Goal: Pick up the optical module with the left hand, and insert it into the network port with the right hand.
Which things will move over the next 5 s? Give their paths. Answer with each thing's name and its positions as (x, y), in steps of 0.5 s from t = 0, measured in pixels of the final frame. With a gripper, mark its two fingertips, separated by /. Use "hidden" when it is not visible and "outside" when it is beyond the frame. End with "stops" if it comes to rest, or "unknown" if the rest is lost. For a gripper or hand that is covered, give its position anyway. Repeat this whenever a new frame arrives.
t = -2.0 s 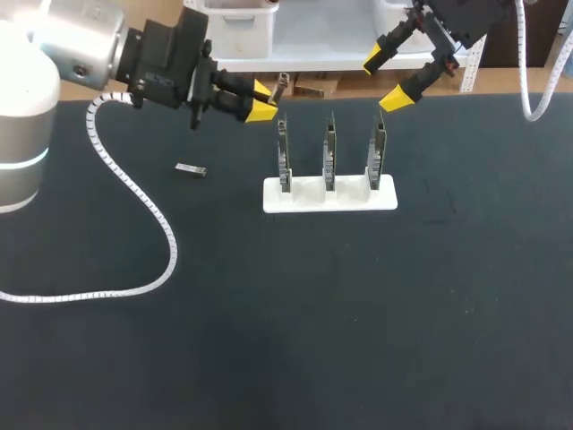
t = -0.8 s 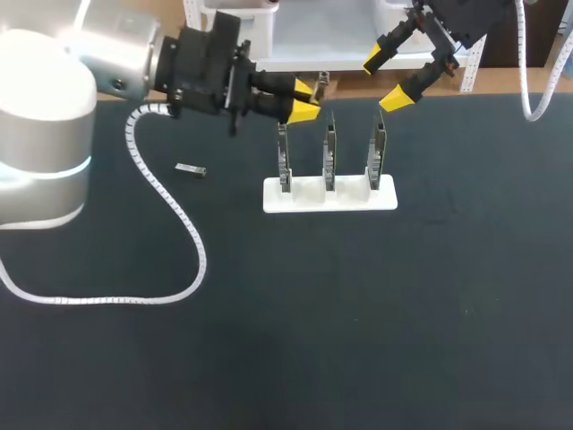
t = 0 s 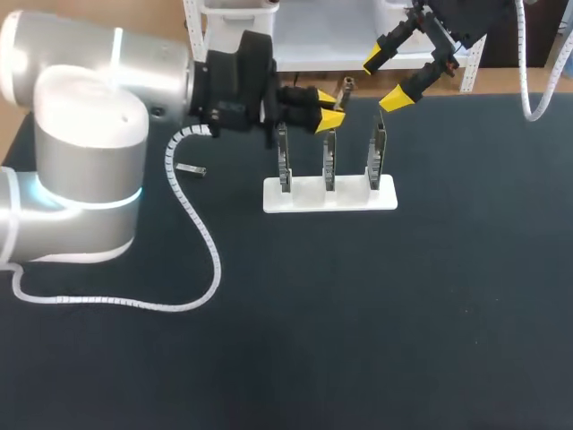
silver optical module: (344, 94) (354, 88) (340, 88) (346, 87) (350, 85) stops
robot's left gripper: (339, 109)/(340, 116) (352, 102)/(353, 109) (338, 103)/(339, 109) (348, 101)/(348, 107) stops
robot's right gripper: (383, 104)/(367, 70) (383, 104)/(367, 70) (383, 104)/(367, 70) (383, 104)/(367, 70) (383, 104)/(367, 70) (383, 104)/(367, 70) (366, 98)/(353, 63) (375, 105)/(360, 62) (370, 106)/(356, 58) (362, 99)/(346, 52) (354, 96)/(337, 53)

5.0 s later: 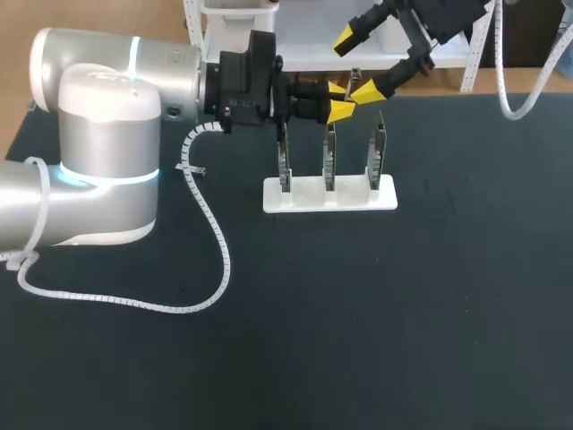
robot's left gripper: (350, 100)/(351, 106) (350, 100)/(351, 106) (348, 98)/(349, 104) (350, 99)/(350, 105) (347, 96)/(348, 102) (348, 94)/(350, 107) (347, 81)/(353, 125) (347, 81)/(354, 126) (346, 75)/(351, 124) (313, 61)/(318, 111) (289, 64)/(292, 112)
robot's right gripper: (354, 96)/(337, 53) (353, 91)/(338, 55) (350, 84)/(342, 65) (351, 88)/(340, 60) (349, 80)/(346, 73) stops

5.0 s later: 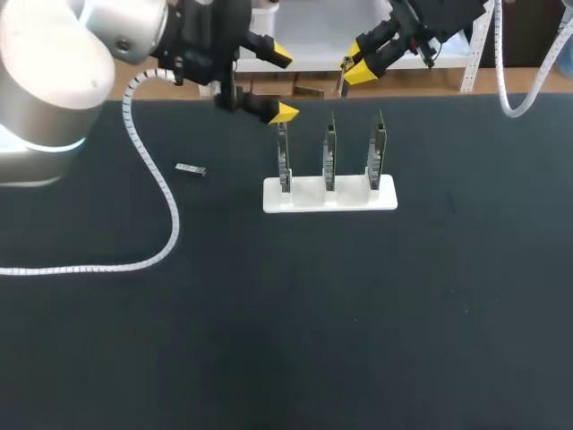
silver optical module: (345, 77) (345, 77) (342, 85) (339, 102) (344, 112) (345, 116) (343, 116) (341, 120) stops
robot's right gripper: (347, 76)/(344, 69) (347, 76)/(344, 69) (344, 79)/(341, 73) (343, 100)/(340, 94) (348, 113)/(346, 107) (348, 116)/(345, 110) (344, 116)/(342, 110) stops

